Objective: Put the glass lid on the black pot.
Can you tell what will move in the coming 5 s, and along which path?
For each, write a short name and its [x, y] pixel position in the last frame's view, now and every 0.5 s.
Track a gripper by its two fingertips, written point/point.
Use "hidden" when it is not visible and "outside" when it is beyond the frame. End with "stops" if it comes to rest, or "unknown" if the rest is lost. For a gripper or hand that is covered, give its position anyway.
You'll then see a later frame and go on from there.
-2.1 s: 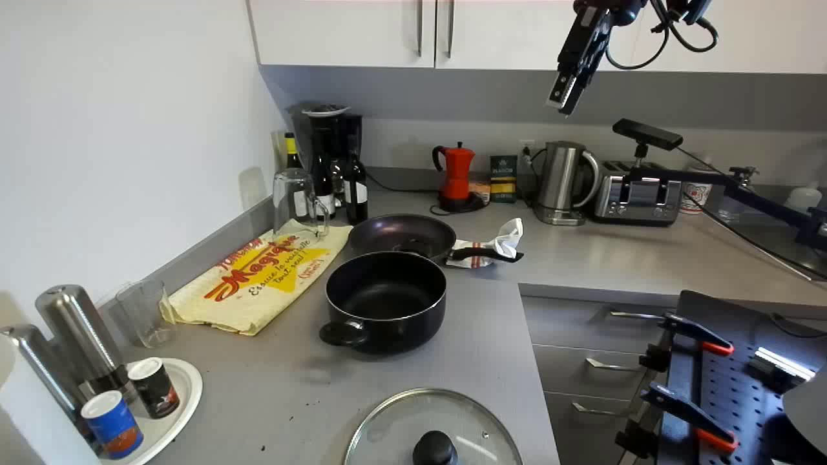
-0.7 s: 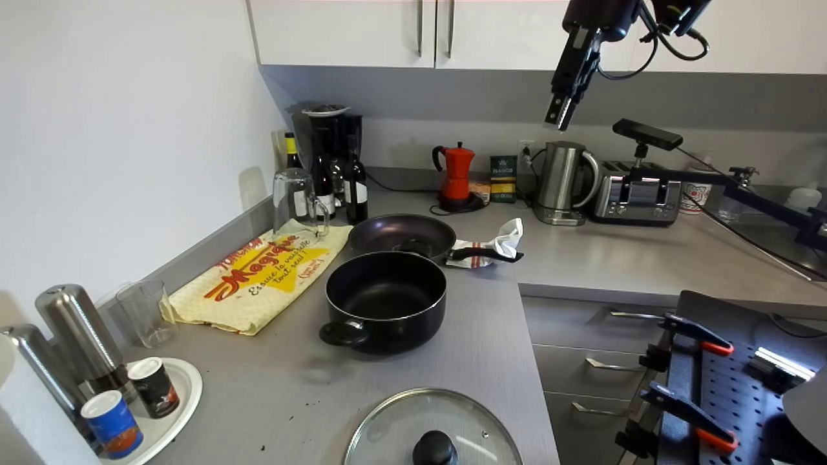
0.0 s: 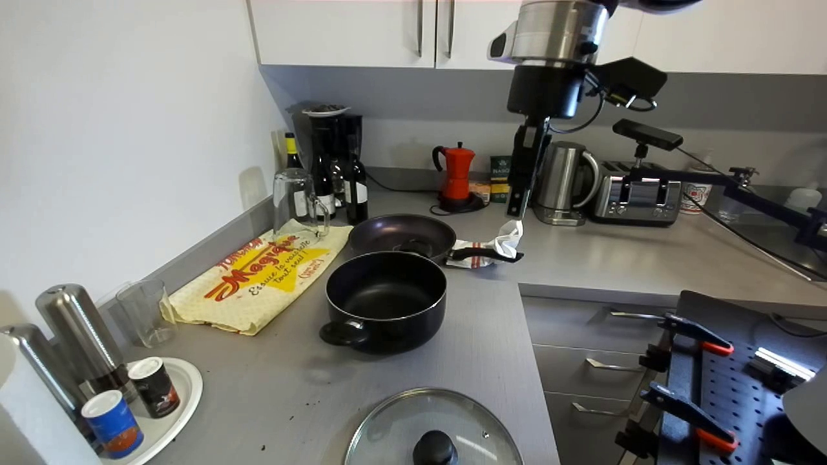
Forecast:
glass lid with black knob: [434, 460] [434, 460] [434, 460] [434, 460] [434, 460] [434, 460] [434, 460] [437, 460] [445, 460] [454, 461] [466, 442]
gripper: [519, 199]/[510, 217] [494, 252]/[483, 284] [475, 296]/[464, 338] [456, 354]/[447, 407] [453, 398]/[445, 458] [450, 420]/outside [442, 430]/outside [440, 441]/outside [437, 444]/outside [450, 443]/outside [471, 413]/[470, 446]

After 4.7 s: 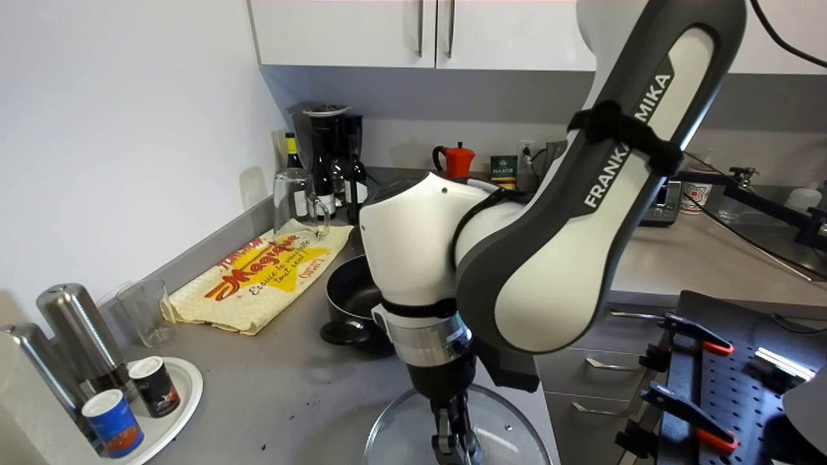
glass lid with black knob: [457, 461] [473, 425] [477, 372] [467, 314] [441, 275] [417, 261] [402, 262] [393, 273] [390, 276] stops
gripper: [461, 433]/outside [477, 391]/[476, 423] [483, 335]/[478, 362] [476, 284]/[468, 305] [451, 248]/[439, 264] [425, 236]/[412, 249] [412, 239]/[400, 251] [403, 251]/[391, 263] [399, 256]/[386, 268] stops

